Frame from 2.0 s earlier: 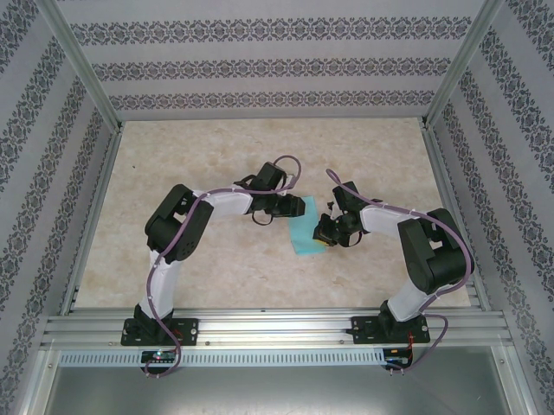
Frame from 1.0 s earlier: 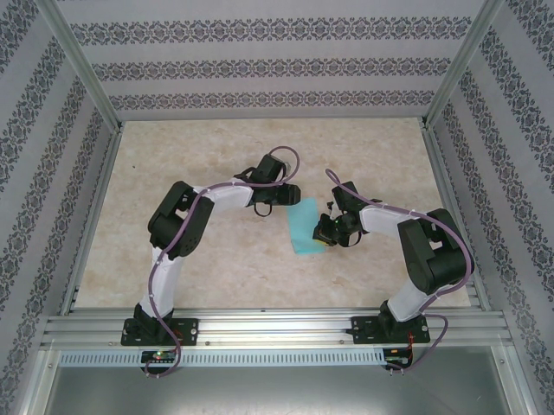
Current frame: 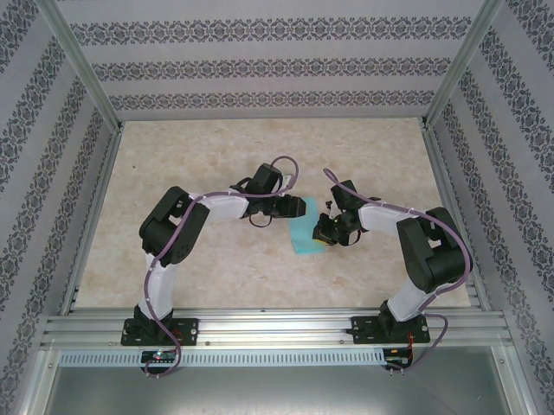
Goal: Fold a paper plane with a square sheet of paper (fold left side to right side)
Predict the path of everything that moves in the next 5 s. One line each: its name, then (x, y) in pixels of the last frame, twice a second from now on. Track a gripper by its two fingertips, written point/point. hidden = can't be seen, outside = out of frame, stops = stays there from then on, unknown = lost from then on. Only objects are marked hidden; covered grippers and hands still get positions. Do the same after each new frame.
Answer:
robot's left gripper: (294, 212)/(305, 211) (294, 214)/(304, 213) (293, 214)/(304, 213) (291, 217)/(301, 217) (295, 230)/(305, 230) (297, 234)/(307, 236) (296, 239)/(306, 241) (298, 242)/(308, 245) (296, 253)/(306, 257) (295, 259)/(306, 264) (298, 248)/(310, 252)
robot's right gripper: (314, 239)/(316, 240) (319, 218)/(322, 220) (309, 198)/(311, 199) (305, 204)/(306, 205) stops

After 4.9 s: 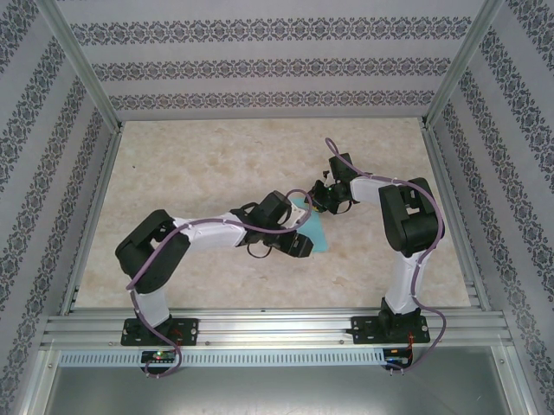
robot's left gripper: (298, 246)/(310, 251) (297, 250)/(309, 254) (297, 258)/(309, 264) (295, 226)/(307, 230) (293, 223)/(304, 221) (296, 223)/(306, 221) (291, 227)/(302, 225) (290, 227)/(301, 225) (290, 227)/(301, 225) (283, 230)/(296, 229) (301, 237)/(315, 244)
robot's right gripper: (305, 204)/(307, 205) (305, 204)/(307, 205) (305, 204)/(307, 205) (304, 188)/(312, 193) (319, 220)/(328, 225) (320, 229)/(329, 235) (320, 232)/(330, 238) (317, 238)/(328, 244) (314, 237)/(323, 243) (308, 225)/(316, 233) (305, 211)/(312, 219)

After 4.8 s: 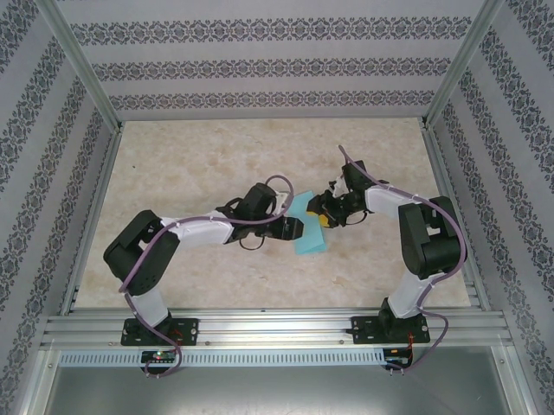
robot's left gripper: (288, 230)/(302, 231) (308, 234)/(328, 246) (302, 235)/(327, 253) (305, 237)/(320, 249) (309, 243)/(312, 245) (310, 246)/(310, 246) (302, 239)/(302, 240) (299, 234)/(299, 234) (293, 234)/(293, 234) stops
robot's right gripper: (306, 213)/(313, 221) (305, 212)/(312, 219) (304, 212)/(310, 219) (303, 212)/(310, 220) (305, 215)/(311, 222) (309, 205)/(319, 216) (323, 200)/(334, 212) (323, 231)/(329, 237) (317, 242)/(321, 245) stops

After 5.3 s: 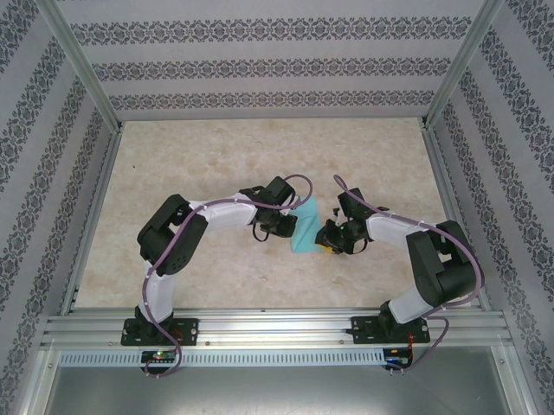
robot's left gripper: (288, 232)/(289, 232) (288, 233)/(289, 233) (288, 233)/(289, 233) (288, 233)/(289, 233) (289, 233)/(290, 233) (289, 232)/(290, 233) (288, 232)/(291, 233) (282, 231)/(289, 232) (301, 239)/(307, 239) (298, 244)/(305, 245) (297, 247)/(303, 248)
robot's right gripper: (316, 245)/(321, 248) (317, 243)/(322, 246) (306, 220)/(309, 222) (301, 220)/(304, 223) (303, 223)/(307, 226) stops

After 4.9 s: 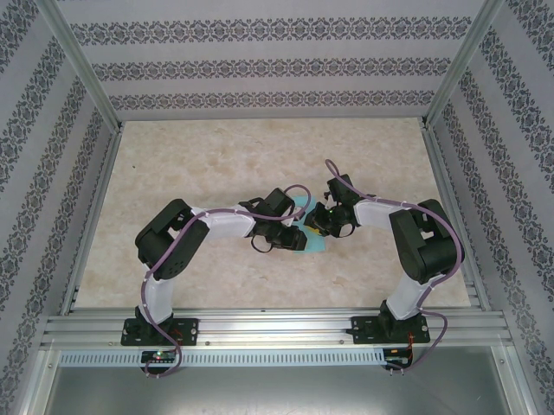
robot's left gripper: (297, 247)/(304, 248) (297, 248)/(303, 248) (297, 248)/(303, 248) (297, 248)/(303, 248) (296, 248)/(303, 249) (297, 248)/(303, 248) (297, 248)/(303, 248) (297, 247)/(304, 248) (309, 234)/(315, 235) (305, 240)/(311, 241) (299, 247)/(305, 249)
robot's right gripper: (305, 226)/(309, 229) (306, 220)/(307, 221) (302, 234)/(303, 235) (303, 235)/(305, 236) (314, 222)/(315, 223) (316, 215)/(318, 216) (308, 225)/(309, 227) stops

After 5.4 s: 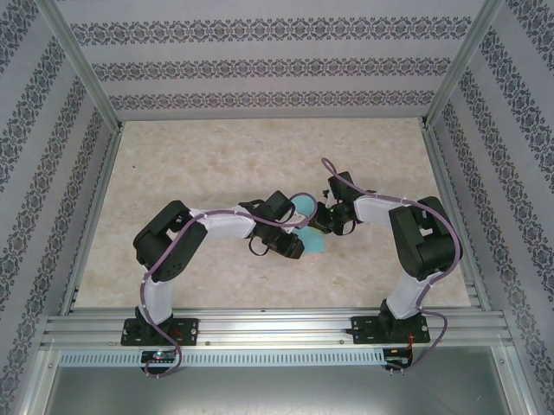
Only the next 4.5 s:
robot's left gripper: (294, 254)/(300, 256) (289, 248)/(295, 249) (301, 243)/(307, 244) (296, 250)/(302, 252) (289, 250)/(297, 252) (283, 223)/(295, 221) (297, 222)/(301, 221) (295, 221)/(295, 220) (292, 222)/(293, 222) (284, 221)/(292, 220)
robot's right gripper: (310, 226)/(311, 227) (310, 226)/(311, 227) (310, 226)/(311, 227) (310, 226)/(311, 227) (309, 222)/(314, 224) (327, 195)/(342, 203) (322, 205)/(341, 217) (315, 209)/(331, 221) (305, 216)/(315, 225) (306, 217)/(306, 217)

